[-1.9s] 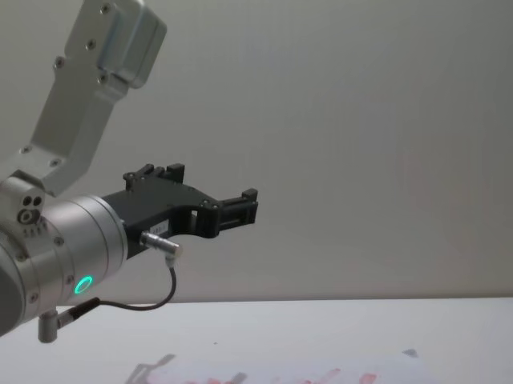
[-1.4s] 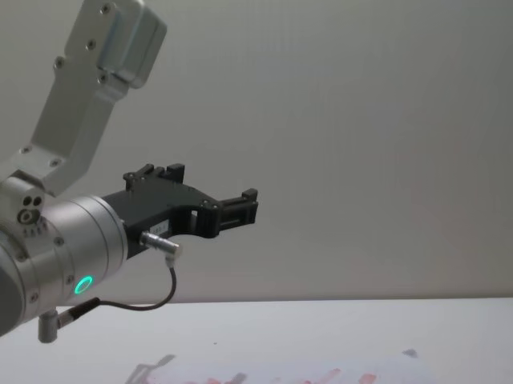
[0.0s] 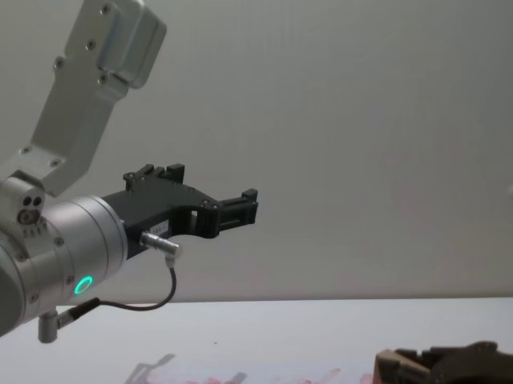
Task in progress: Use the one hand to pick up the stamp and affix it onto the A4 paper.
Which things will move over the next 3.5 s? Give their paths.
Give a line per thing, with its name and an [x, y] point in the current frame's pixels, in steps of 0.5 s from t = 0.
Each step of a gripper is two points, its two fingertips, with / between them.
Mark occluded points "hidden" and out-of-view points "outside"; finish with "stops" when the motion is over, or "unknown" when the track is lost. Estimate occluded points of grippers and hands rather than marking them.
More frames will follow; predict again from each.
wooden stamp: [398, 374] [389, 382] [387, 382] [391, 323] [441, 255] hidden hidden hidden
right gripper: [383, 368]/[401, 358] [380, 382]/[398, 382] [380, 382]/[398, 382] [377, 315]/[396, 306] [427, 243]/[449, 233] outside outside outside

